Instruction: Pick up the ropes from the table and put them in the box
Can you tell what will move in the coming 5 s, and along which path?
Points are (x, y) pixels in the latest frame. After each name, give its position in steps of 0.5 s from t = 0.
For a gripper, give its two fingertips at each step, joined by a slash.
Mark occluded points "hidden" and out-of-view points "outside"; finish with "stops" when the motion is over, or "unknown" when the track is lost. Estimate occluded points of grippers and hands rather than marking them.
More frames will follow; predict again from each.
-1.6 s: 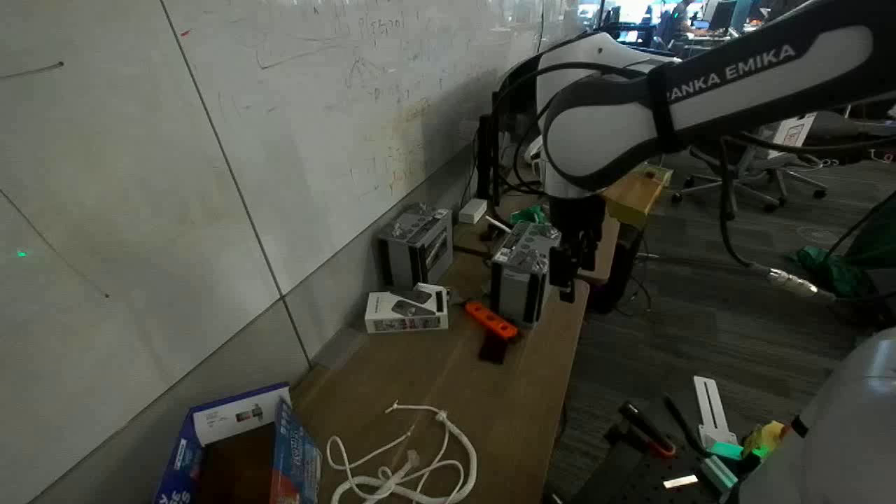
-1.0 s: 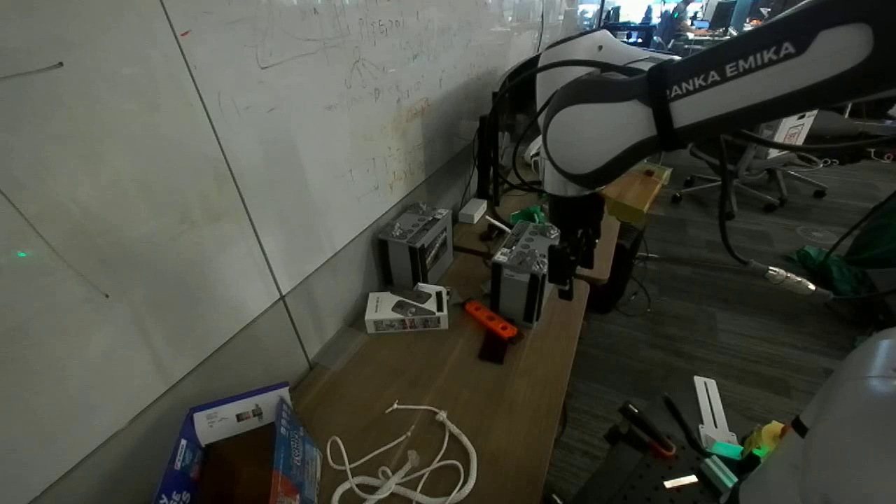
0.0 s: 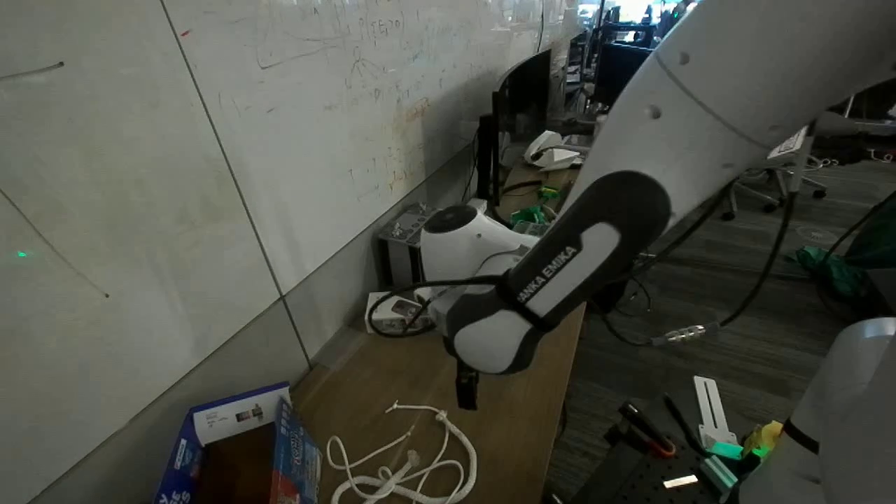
thick white rope: (413, 479) (413, 479) (413, 479) (413, 479) (413, 479) (414, 476) (415, 469) (417, 462) (418, 456) (421, 447) (424, 436)
thin white rope: (393, 463) (393, 463) (393, 463) (393, 463) (393, 463) (394, 463) (398, 462) (403, 458) (407, 453) (414, 445) (422, 435)
gripper: (474, 363)/(472, 404) (439, 395)/(443, 437) (416, 417)/(419, 459) (399, 434)/(399, 478) (388, 447)/(387, 492) (386, 451)/(387, 495) (390, 437)/(390, 480) (396, 431)/(396, 472) (400, 430)/(399, 468) (398, 438)/(397, 453) (408, 435)/(407, 441)

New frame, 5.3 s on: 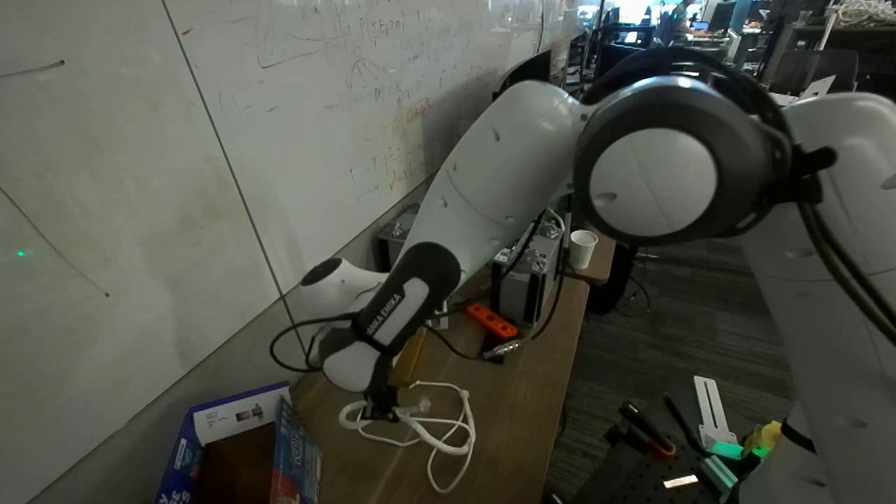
thick white rope: (413, 424) (366, 388) (293, 351) (184, 310) (72, 315) (32, 394) (72, 427) (136, 439) (195, 466) (214, 483) (213, 491)
thin white rope: (423, 433) (383, 395) (331, 362) (263, 337) (194, 334) (165, 389) (200, 429) (244, 451) (272, 472) (283, 478) (287, 480)
gripper: (398, 413)/(396, 419) (347, 352)/(341, 357) (301, 267)/(291, 270) (206, 203)/(189, 201) (77, 175)/(54, 167) (6, 286)/outside (64, 335)/(44, 331) (164, 376)/(149, 375) (211, 432)/(198, 433) (228, 487)/(215, 489) (221, 502)/outside

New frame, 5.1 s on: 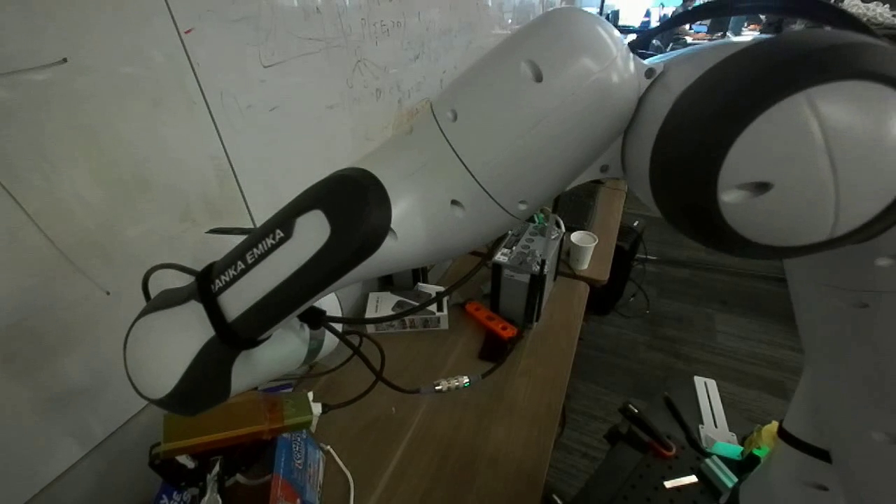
gripper: (219, 499)/(206, 503) (228, 470)/(203, 477) (265, 442)/(201, 460) (349, 436)/(285, 461) (439, 449)/(388, 476) (441, 484)/outside (423, 496)/outside outside outside outside outside

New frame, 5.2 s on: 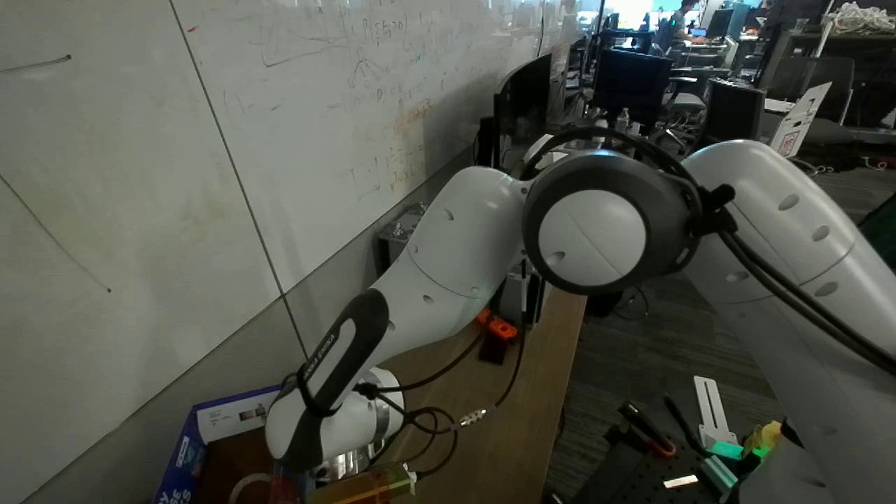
thin white rope: (294, 483) (294, 483) (294, 483) (285, 477) (271, 466) (257, 456) (240, 415) (222, 363) (232, 351) (244, 366) (248, 378)
gripper: outside outside outside outside outside (254, 462)/(251, 463) (206, 337)/(201, 337) (175, 256)/(170, 255) (174, 183)/(169, 181) (189, 175)/(185, 174) (188, 199)/(184, 198)

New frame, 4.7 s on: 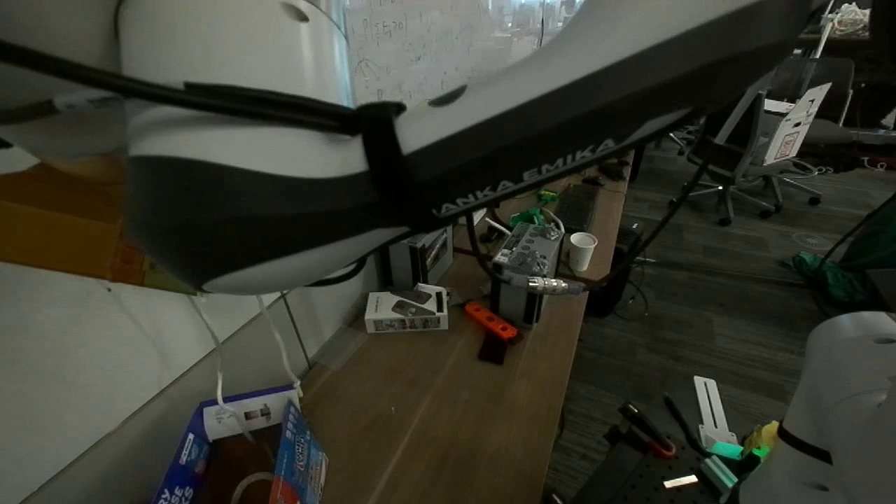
thin white rope: (248, 378) (248, 378) (242, 382) (238, 385) hidden hidden hidden hidden (255, 487) stops
gripper: (187, 194)/(182, 192) (187, 191)/(183, 190) (179, 185)/(175, 183) (151, 210)/(146, 209) (20, 375)/(12, 375) (29, 385)/(22, 385) (70, 376)/(17, 377) (183, 334)/(73, 331) (361, 242)/(283, 236) (493, 253)/(429, 255) (601, 304)/(544, 328)

